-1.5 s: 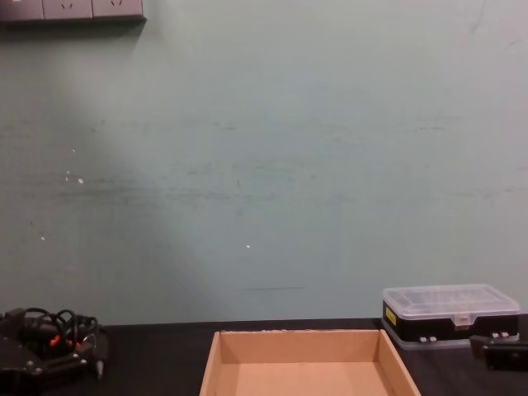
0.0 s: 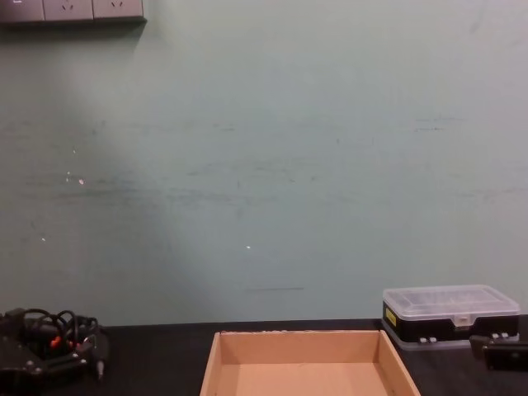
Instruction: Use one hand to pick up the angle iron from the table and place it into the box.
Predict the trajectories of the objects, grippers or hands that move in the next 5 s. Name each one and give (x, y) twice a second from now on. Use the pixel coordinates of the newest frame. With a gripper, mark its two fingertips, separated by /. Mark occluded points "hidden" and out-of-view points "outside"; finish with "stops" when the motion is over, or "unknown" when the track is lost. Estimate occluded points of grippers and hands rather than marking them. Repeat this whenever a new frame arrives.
robot's right gripper: (477, 348)/outside (477, 348)/outside (464, 331)/(521, 298) (443, 333)/(498, 300) outside/(465, 392) outside outside outside outside outside outside

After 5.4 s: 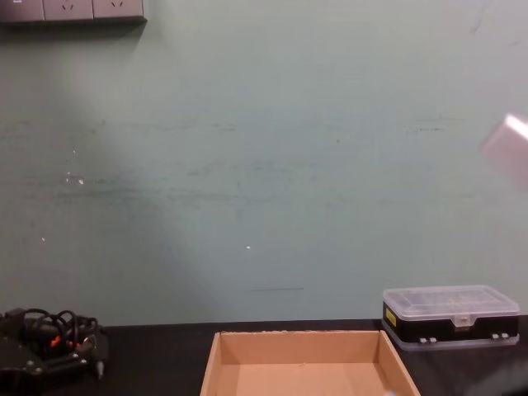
silver angle bracket: hidden hidden (362, 327) (346, 349) (346, 370) stops
robot's right gripper: outside (404, 295)/(410, 292) (376, 313)/(381, 311) (359, 335)/(363, 333) (353, 347)/(362, 342) (347, 326)/(379, 309) (352, 308)/(402, 277) outside/(445, 367) outside outside outside

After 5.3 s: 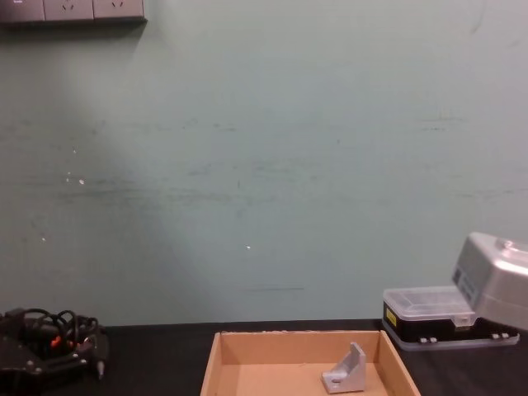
silver angle bracket: hidden hidden hidden hidden hidden hidden hidden (354, 304) (313, 310) (280, 326) (270, 364)
robot's right gripper: outside outside outside outside outside outside outside (374, 303)/(377, 296) (321, 302)/(325, 297) (282, 334)/(286, 329) (279, 376)/(284, 370)

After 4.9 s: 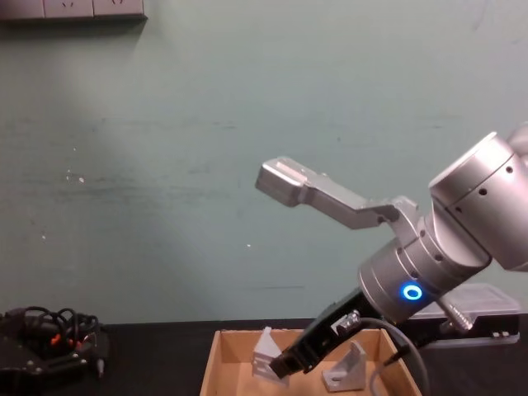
silver angle bracket: (270, 360) (273, 383) stops
robot's right gripper: (278, 369)/(282, 364) (278, 385)/(286, 376) (268, 370)/(293, 343) (287, 372)/(328, 327) outside/(313, 364) outside outside outside outside outside outside

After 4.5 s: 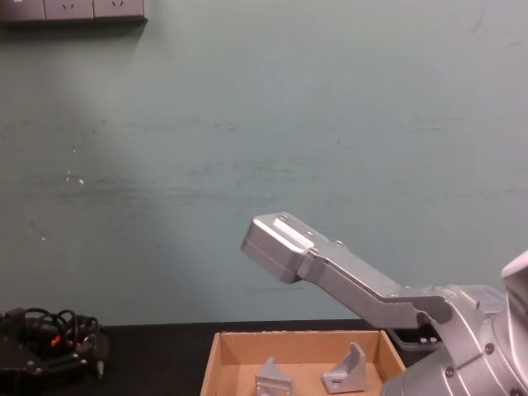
silver angle bracket: hidden hidden hidden hidden (375, 360) (372, 379) (365, 389) (364, 392) stops
robot's right gripper: outside outside outside (322, 341)/(330, 336) (375, 340)/(382, 336) (370, 362)/(377, 358) (361, 376)/(368, 372) (359, 384)/(366, 380) (357, 393)/(364, 389) (342, 392)/(370, 374) (345, 338)/(396, 311)

